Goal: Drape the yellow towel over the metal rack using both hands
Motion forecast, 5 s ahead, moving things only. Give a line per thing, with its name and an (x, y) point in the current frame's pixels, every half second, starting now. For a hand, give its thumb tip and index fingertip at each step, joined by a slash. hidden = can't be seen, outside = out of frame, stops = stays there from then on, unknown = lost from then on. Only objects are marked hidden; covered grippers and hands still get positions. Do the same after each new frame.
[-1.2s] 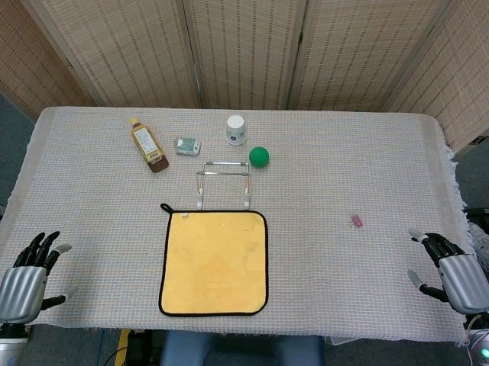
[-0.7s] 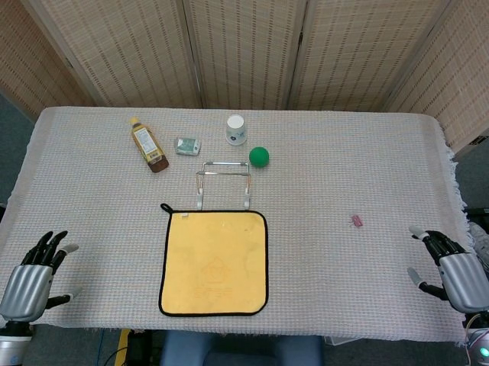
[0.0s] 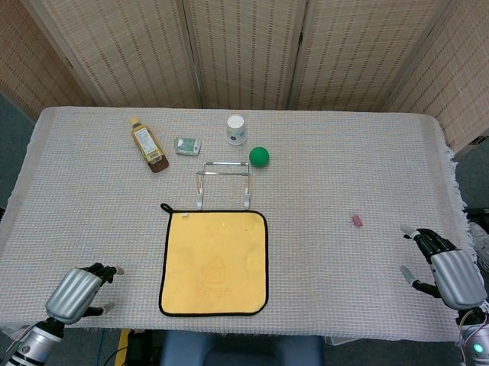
left robot hand: (114, 304)/(123, 272) (142, 313)/(154, 290) (155, 315)/(167, 294) (163, 312)/(173, 294) (170, 308)/(178, 294) (173, 304)/(179, 294) (172, 305)/(178, 294) (171, 306)/(176, 295) (170, 306)/(175, 295) (169, 306)/(174, 295) (165, 298)/(169, 287)
right robot hand: (402, 267)/(402, 226) (401, 267)/(399, 226) (403, 268)/(403, 227) (406, 269)/(407, 228) (403, 270)/(403, 230) (389, 273)/(384, 234) (322, 292)/(306, 267) (278, 312)/(261, 296) (265, 307)/(250, 297) (258, 306)/(246, 296) (252, 297)/(241, 287)

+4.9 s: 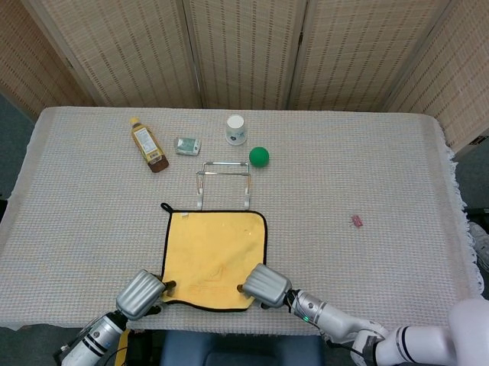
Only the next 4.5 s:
yellow towel with dark backing: (214, 259) (213, 246) (224, 224) (226, 197) (222, 181) (219, 174) (216, 172) (225, 192) stops
left robot hand: (166, 303)/(170, 293) (162, 275)/(165, 263) (173, 226)/(177, 213) (182, 186)/(183, 173) (184, 156)/(182, 145) (180, 140)/(176, 129) (175, 137)/(172, 126) (177, 150)/(176, 101) (163, 165)/(156, 114) (123, 205)/(115, 159)
right robot hand: (253, 302)/(241, 292) (248, 278)/(240, 269) (268, 224)/(264, 213) (271, 191)/(269, 180) (269, 169)/(267, 160) (261, 159)/(261, 150) (258, 154)/(258, 146) (261, 154)/(251, 108) (287, 172)/(274, 127) (342, 206)/(330, 163)

